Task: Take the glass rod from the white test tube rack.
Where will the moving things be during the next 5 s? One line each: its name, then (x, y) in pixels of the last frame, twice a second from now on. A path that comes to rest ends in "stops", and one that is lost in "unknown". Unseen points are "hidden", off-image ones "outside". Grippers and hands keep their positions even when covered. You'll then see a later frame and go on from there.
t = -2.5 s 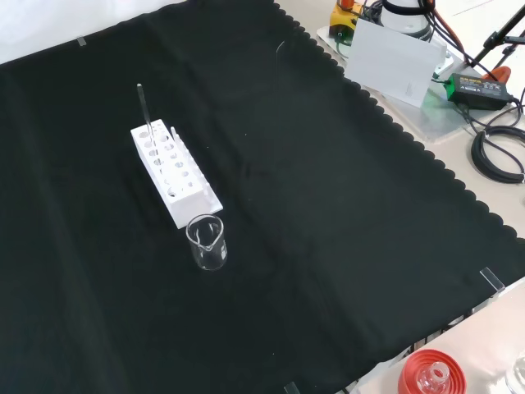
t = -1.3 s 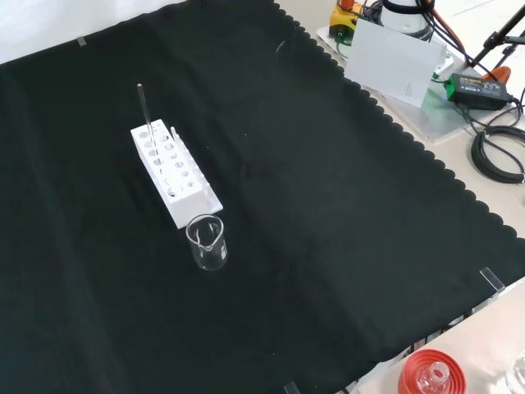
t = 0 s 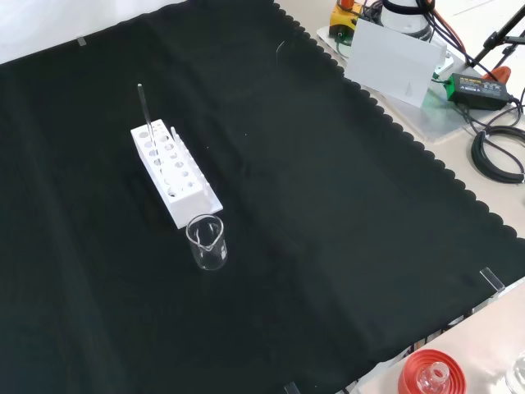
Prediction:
robot's hand: outside outside outside outside outside outside outside (137, 18) (139, 35) (142, 56) (145, 67)

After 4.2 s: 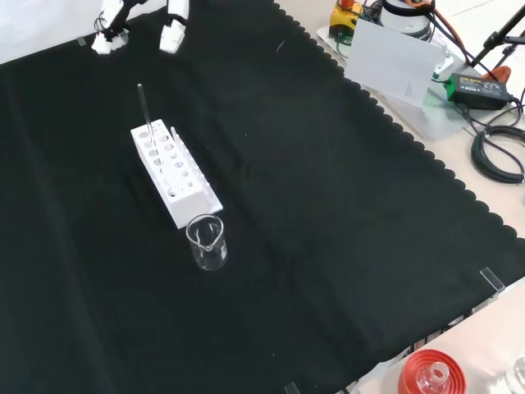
robot's hand: (140, 45) (143, 60) (146, 72) (152, 85) (154, 93) (149, 97) (144, 99) (140, 102) (140, 108) stops

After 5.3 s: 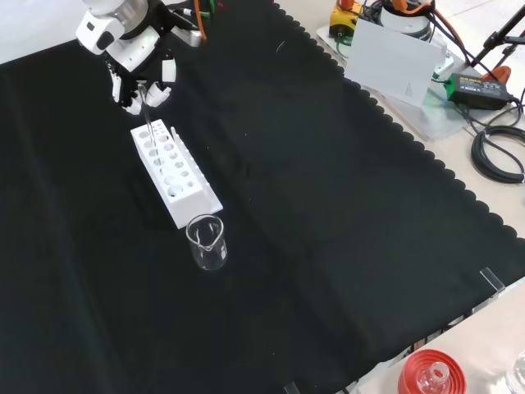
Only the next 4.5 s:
glass rod: (151, 133) (151, 133) (151, 132) (153, 126) (149, 111) (149, 100) (153, 86) (159, 76) (166, 69) (171, 66)
robot's hand: (145, 102) (146, 99) (144, 97) (146, 91) (144, 77) (144, 64) (149, 46) (154, 36) (163, 27) (169, 19)

